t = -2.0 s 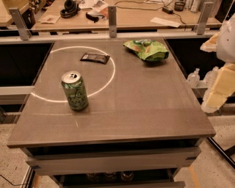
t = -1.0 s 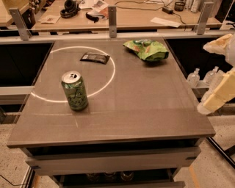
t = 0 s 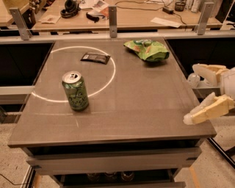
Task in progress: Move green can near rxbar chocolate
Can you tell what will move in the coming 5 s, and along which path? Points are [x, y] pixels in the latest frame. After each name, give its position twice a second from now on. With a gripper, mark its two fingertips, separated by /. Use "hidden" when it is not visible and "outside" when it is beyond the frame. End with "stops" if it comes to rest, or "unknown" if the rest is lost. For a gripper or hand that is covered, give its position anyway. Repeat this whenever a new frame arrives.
robot gripper with yellow fingers: [193, 68]/[185, 120] [182, 64]/[176, 114] [176, 65]/[167, 115] [170, 68]/[160, 118] [162, 71]/[156, 123] [148, 75]/[146, 127] [134, 78]/[133, 129] [123, 79]/[118, 129] [110, 78]/[101, 128] [100, 77]/[88, 124] [94, 76]/[80, 122]

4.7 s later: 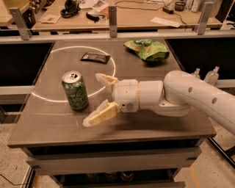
green soda can: [75, 91] [75, 91] [74, 92] [73, 93] [72, 94] [72, 94] [72, 92] [75, 86] [86, 77] [100, 69] [114, 61]
robot gripper with yellow fingers: [97, 76]/[84, 123] [93, 76]/[77, 121] [88, 78]/[73, 116] [81, 81]/[69, 111] [75, 84]/[65, 106] [74, 85]/[65, 105] [74, 84]/[65, 102] [77, 78]/[68, 96] [89, 70]/[79, 86] [102, 62]/[92, 77] [117, 55]/[105, 69]

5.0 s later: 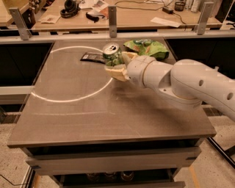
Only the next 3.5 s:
green soda can: [114, 61] [117, 57] [117, 56] [116, 55] stops
robot gripper with yellow fingers: [117, 55]/[105, 69] [120, 51]/[108, 65] [120, 50]/[108, 62] [119, 49]/[107, 60] [118, 49]/[106, 58] [119, 49]/[106, 58] stops

